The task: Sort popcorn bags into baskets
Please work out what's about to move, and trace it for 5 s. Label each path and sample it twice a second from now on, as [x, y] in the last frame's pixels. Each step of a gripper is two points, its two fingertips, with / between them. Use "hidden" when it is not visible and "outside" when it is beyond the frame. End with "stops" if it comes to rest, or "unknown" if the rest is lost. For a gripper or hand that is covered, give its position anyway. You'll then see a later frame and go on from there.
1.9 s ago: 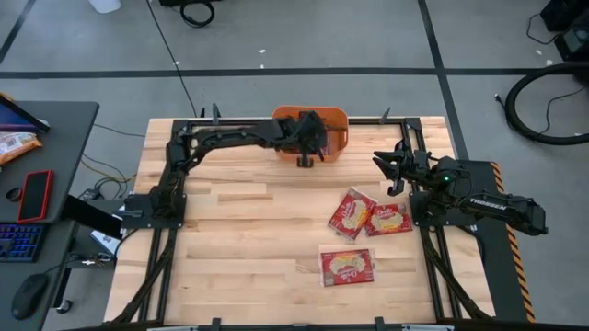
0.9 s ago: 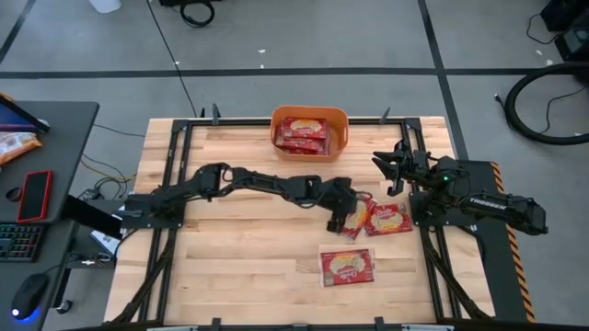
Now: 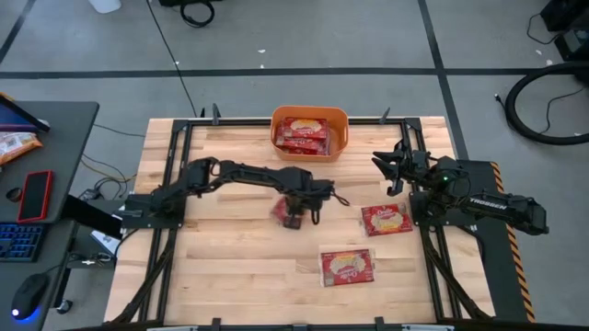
red popcorn bag: [292, 203] [279, 202] [279, 202] [277, 202] [271, 200] [264, 198] stops
robot's left gripper: [299, 208]/[299, 211] [290, 199]/[292, 202] [298, 196]/[302, 206] [291, 201]/[295, 210] [279, 202]/[281, 212] [261, 197]/[265, 206] [268, 201]/[271, 210] [264, 201]/[267, 210] [266, 205]/[268, 215] [263, 202]/[264, 211] [261, 206]/[262, 209]

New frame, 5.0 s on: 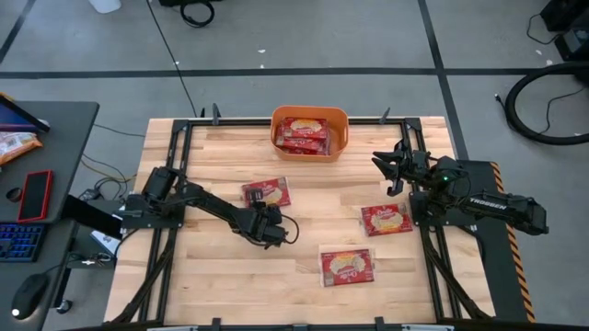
red popcorn bag: [267, 194] [269, 196] [288, 194] [307, 173] [313, 143] [308, 132] stops
robot's left gripper: [261, 206]/[262, 209] [265, 210]/[265, 210] [284, 202]/[284, 202] [299, 173]/[299, 173] [303, 140]/[303, 140] [305, 129]/[305, 129] [305, 126]/[305, 132] [300, 146]/[301, 152] [298, 164]/[298, 168] [303, 184]/[302, 187] [303, 173]/[303, 176]

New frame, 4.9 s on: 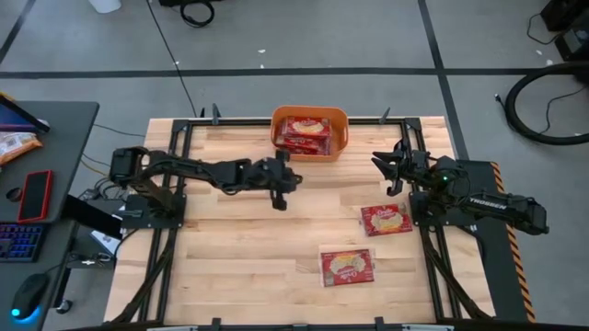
robot's left gripper: [304, 178]/[304, 181] [290, 160]/[291, 163] [268, 164]/[269, 167] [253, 163]/[254, 166] [243, 159]/[244, 161] [244, 162]/[245, 165] stops
robot's right gripper: [372, 158]/[373, 152] [372, 157]/[373, 152] [378, 153]/[378, 148] [377, 157]/[375, 152] [353, 171]/[355, 168] [358, 209]/[360, 205] [389, 232]/[391, 226] [392, 238]/[393, 226] [388, 238]/[390, 227] [388, 232]/[389, 226] [385, 229]/[385, 228]

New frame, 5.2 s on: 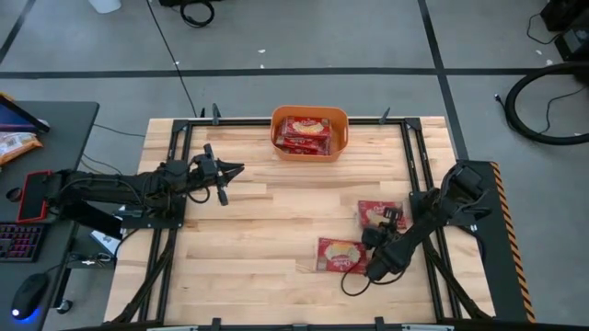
red popcorn bag: [382, 215] [355, 199] [329, 183] [301, 166] [298, 142] [307, 128] [313, 126] stops
robot's right gripper: [382, 227]/[382, 227] [364, 214]/[364, 214] [340, 195]/[340, 195] [313, 172]/[313, 172] [309, 142]/[309, 142] [315, 129]/[316, 125] [300, 192]/[300, 187] [321, 237]/[322, 230] [313, 244]/[314, 233] [317, 246]/[318, 235] [320, 246]/[321, 236]

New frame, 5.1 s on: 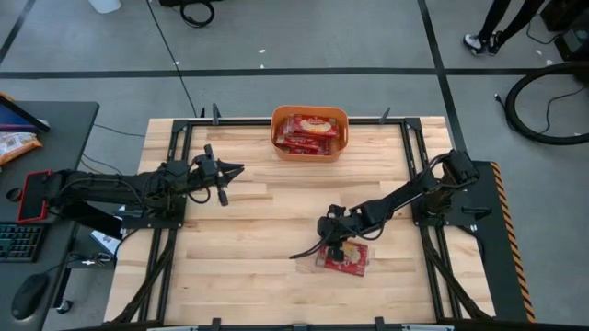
red popcorn bag: [342, 257] [342, 254] [341, 218] [333, 192] [328, 160] [325, 139] [321, 130] [316, 125] [312, 126] stops
robot's left gripper: [245, 165]/[246, 167] [245, 165]/[246, 167] [245, 165]/[246, 167] [245, 165]/[246, 167] [245, 165]/[246, 167] [245, 165]/[246, 167] [245, 164]/[245, 167] [245, 164]/[245, 167] [245, 164]/[245, 167] [246, 168]/[247, 171] [233, 166]/[233, 169]
robot's right gripper: [321, 242]/[321, 236] [323, 233]/[323, 233] [328, 204]/[328, 204] [331, 180]/[331, 180] [327, 146]/[327, 146] [336, 109]/[336, 109] [325, 100]/[326, 100] [307, 116]/[307, 116] [299, 126]/[300, 125] [302, 128]/[304, 122] [324, 146]/[327, 140]

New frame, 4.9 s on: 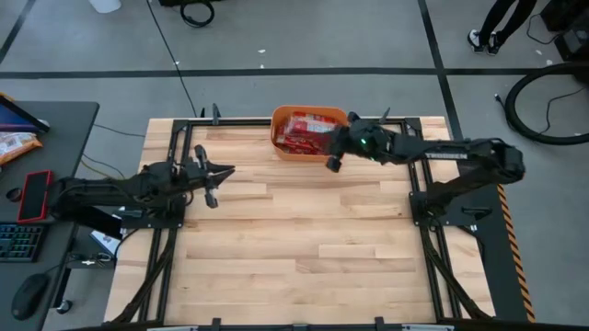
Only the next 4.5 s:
robot's left gripper: [237, 167]/[237, 169] [222, 163]/[223, 166] [216, 160]/[217, 163] [216, 160]/[216, 163] [215, 160]/[216, 162] [219, 164]/[220, 166] [221, 165]/[222, 168] [226, 171]/[227, 173] stops
robot's right gripper: [320, 140]/[323, 133] [337, 157]/[341, 151] [356, 157]/[359, 152] [366, 159]/[369, 154] [367, 163]/[370, 158] stops

